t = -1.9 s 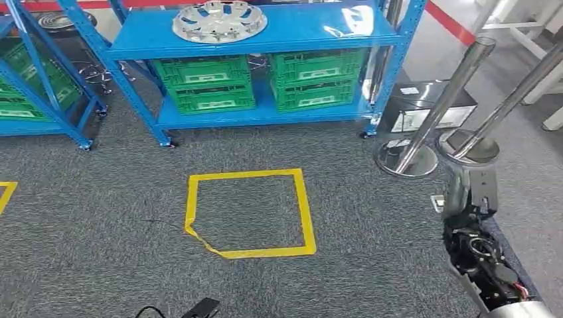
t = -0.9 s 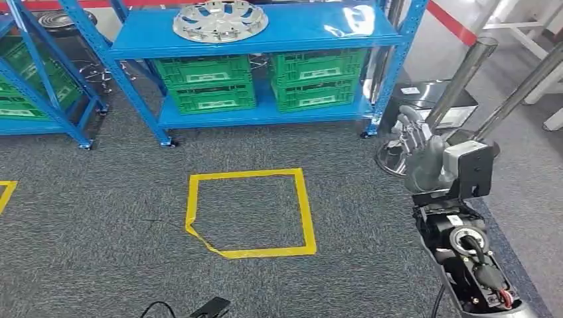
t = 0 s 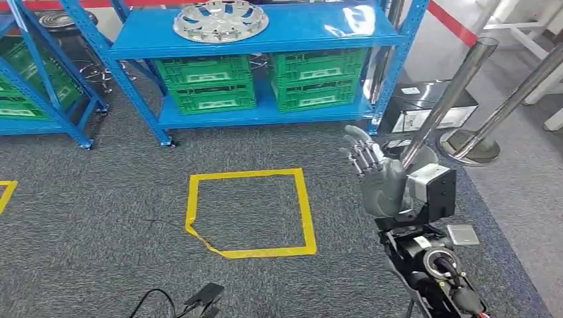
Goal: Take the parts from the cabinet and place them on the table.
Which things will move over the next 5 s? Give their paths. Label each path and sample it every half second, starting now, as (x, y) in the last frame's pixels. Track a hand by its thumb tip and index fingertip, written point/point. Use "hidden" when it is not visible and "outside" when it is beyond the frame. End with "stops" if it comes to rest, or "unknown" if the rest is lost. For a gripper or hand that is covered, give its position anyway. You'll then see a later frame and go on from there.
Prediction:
silver hubcap: (221, 21) (221, 21) (221, 21) (219, 24) (214, 28) (210, 32) (212, 34) (220, 35) (226, 36) (217, 42) (211, 46)
right hand: (346, 128)/(345, 137) (337, 133)/(337, 142) (342, 137)/(341, 146) (345, 137)/(344, 145) (343, 135)/(342, 145) (341, 134)/(340, 144) (343, 134)/(342, 143) (347, 134)/(346, 143) (342, 134)/(341, 143) (338, 135)/(337, 144) (336, 135)/(334, 145)

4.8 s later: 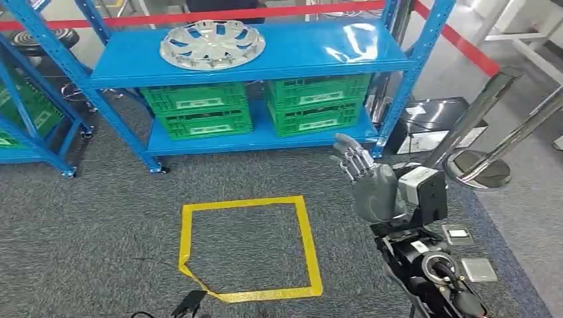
silver hubcap: (212, 45) (210, 47) (208, 50) (225, 50) (215, 55) (222, 59) (213, 65) (221, 68) (222, 74) (240, 78) (247, 84)
right hand: (336, 135)/(334, 145) (335, 135)/(333, 145) (333, 135)/(333, 145) (339, 138)/(338, 147) (336, 137)/(336, 146) (337, 138)/(336, 147) (333, 136)/(333, 145) (329, 134)/(330, 144) (328, 135)/(329, 144) (326, 137)/(328, 146) (322, 137)/(324, 146)

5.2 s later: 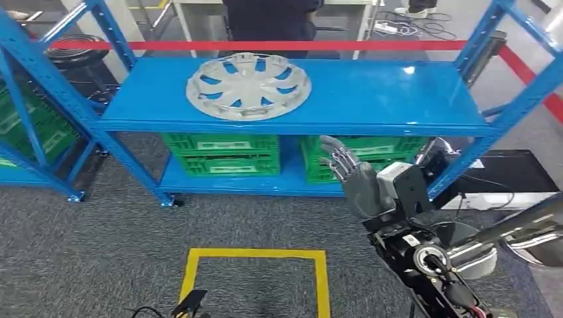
silver hubcap: (249, 86) (279, 91) (293, 98) (299, 105) (300, 113) (310, 120) (321, 128) (327, 136) (330, 142) (333, 147) (328, 147)

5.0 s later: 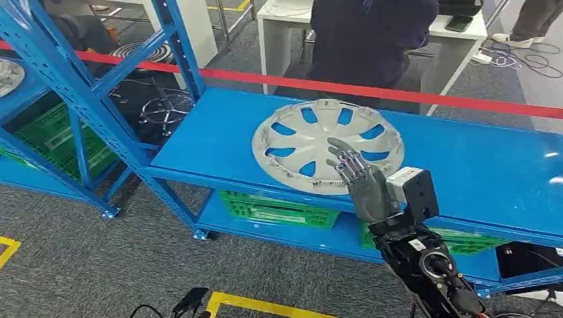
right hand: (328, 139)/(329, 148) (332, 142)/(338, 138) (338, 148)/(351, 120) (312, 140)/(315, 109) (301, 134)/(307, 104) (311, 131)/(322, 104) (325, 132)/(340, 105) (324, 144)/(334, 109) (323, 156)/(327, 114) (306, 167)/(309, 124) (284, 178)/(287, 135)
left hand: outside outside (206, 310)/(192, 317) (195, 307)/(181, 316) (191, 306)/(177, 315) (194, 306)/(180, 316) (200, 307)/(186, 316) (203, 305)/(189, 315) (207, 304)/(192, 315) stops

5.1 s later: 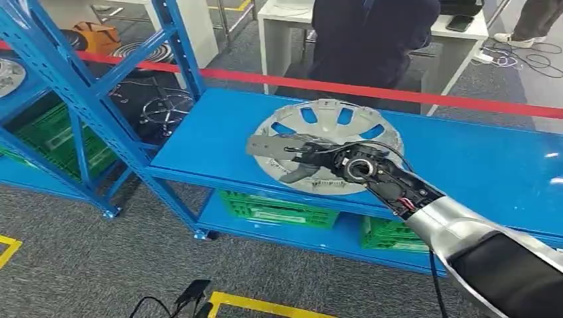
right hand: (280, 180)/(283, 137) (281, 180)/(284, 138) (288, 192)/(287, 152) (289, 196)/(289, 156) (292, 200)/(291, 160) (305, 205)/(302, 166) (314, 207)/(309, 170) (314, 201)/(312, 171) (314, 193)/(315, 173) (313, 193)/(316, 174) (310, 176)/(318, 160)

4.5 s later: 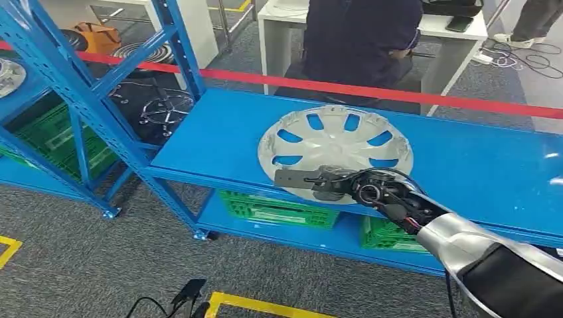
silver hubcap: (335, 155) (336, 145) (335, 128) (339, 101) (350, 78) (344, 72) (314, 86) (286, 102) (266, 129) (242, 149) (233, 154)
right hand: (313, 193)/(316, 174) (310, 176)/(318, 160) (310, 154)/(323, 139) (321, 126)/(336, 112) (336, 106)/(350, 97) (336, 109)/(346, 98) (326, 133)/(319, 118) (316, 157)/(296, 140) (306, 183)/(281, 169) (284, 204)/(260, 191) (278, 210)/(253, 198)
left hand: (208, 303)/(193, 314) (206, 305)/(191, 315) (204, 306)/(189, 316) (201, 308)/(187, 317) (199, 308)/(185, 317) (198, 308)/(184, 317) (198, 308)/(184, 317) (198, 308)/(184, 317) (198, 305)/(184, 315) (198, 300)/(182, 311) (197, 293)/(180, 306)

